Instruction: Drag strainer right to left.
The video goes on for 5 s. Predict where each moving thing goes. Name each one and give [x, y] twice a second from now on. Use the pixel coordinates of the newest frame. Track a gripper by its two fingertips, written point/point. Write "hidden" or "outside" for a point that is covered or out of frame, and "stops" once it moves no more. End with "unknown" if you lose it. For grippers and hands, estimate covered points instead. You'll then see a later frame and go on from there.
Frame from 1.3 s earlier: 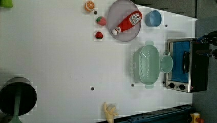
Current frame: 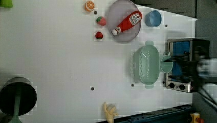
green oval strainer: [146, 65] [146, 65] [146, 65] [144, 66] [137, 67] [127, 68] [117, 69] [107, 68] [98, 68] [92, 68] [88, 67]
black robot gripper: [164, 61]/[168, 77] [143, 61]/[146, 75] [139, 59]/[140, 73] [137, 61]/[137, 75] [129, 62]/[130, 76] [120, 62]/[120, 77] [109, 61]/[109, 77] [97, 60]/[97, 77] [86, 59]/[87, 77] [80, 59]/[80, 77] [74, 59]/[75, 77]

